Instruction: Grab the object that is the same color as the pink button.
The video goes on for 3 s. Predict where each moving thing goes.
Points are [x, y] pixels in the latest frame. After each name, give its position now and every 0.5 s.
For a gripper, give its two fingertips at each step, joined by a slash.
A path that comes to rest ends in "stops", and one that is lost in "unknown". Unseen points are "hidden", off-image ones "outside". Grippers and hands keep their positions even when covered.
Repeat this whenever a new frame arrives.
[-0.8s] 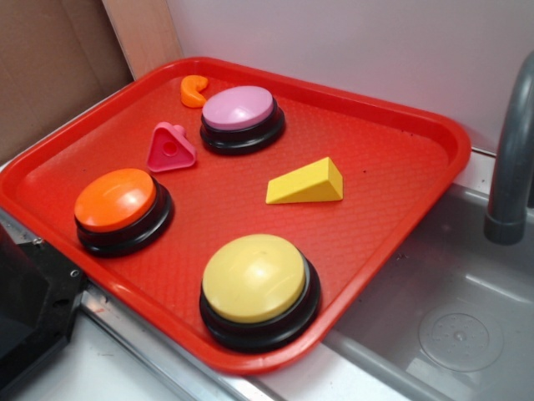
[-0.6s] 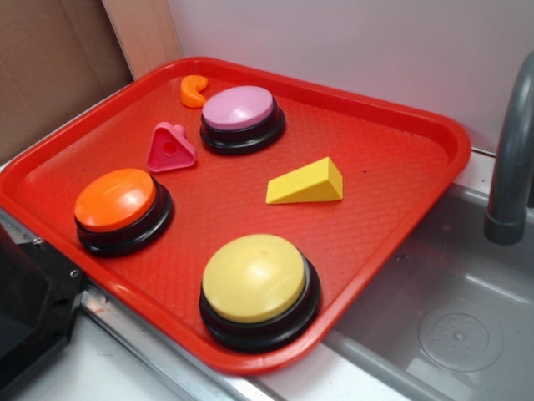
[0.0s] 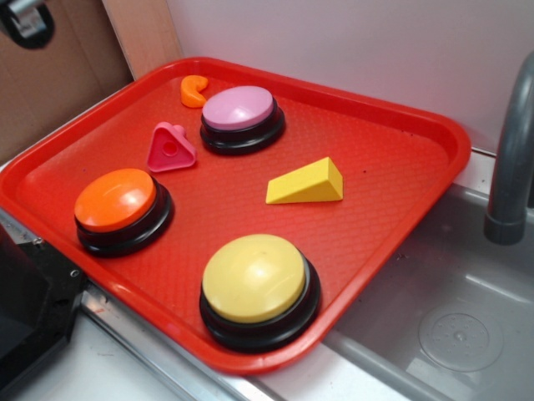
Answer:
pink triangular toy bolt: [172, 149] [172, 149] [175, 149] [177, 149] [174, 144] [168, 124] [159, 79]
robot's right gripper: [26, 30]/[56, 50] [112, 86]/[138, 116] [155, 129]/[180, 165] [166, 152]/[186, 179] [171, 162]/[183, 178] [156, 142]/[170, 155] [139, 63]/[160, 69]

